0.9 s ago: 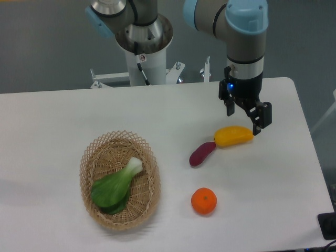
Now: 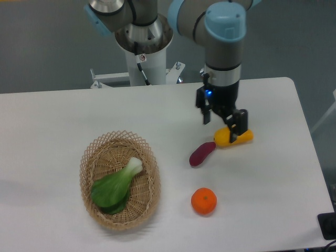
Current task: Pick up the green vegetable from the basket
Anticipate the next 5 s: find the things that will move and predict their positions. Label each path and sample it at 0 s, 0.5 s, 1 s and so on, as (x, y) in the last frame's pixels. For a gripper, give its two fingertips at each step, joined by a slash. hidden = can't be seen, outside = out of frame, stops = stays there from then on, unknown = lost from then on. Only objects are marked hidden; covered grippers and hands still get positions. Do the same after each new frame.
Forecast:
green bok choy: (114, 187) (114, 187) (114, 187) (114, 187) (114, 187) (114, 187) (113, 189) (118, 190) (145, 190) (192, 175) (219, 163)
gripper: (229, 140)/(206, 122) (172, 162)/(146, 147) (144, 162)/(122, 145) (139, 168)/(119, 150) (139, 172)/(119, 154) (139, 173)/(120, 156) (134, 170)/(127, 164) (134, 174)/(127, 167) (160, 175)/(152, 168) (216, 154)/(207, 148) (246, 146)/(237, 139)

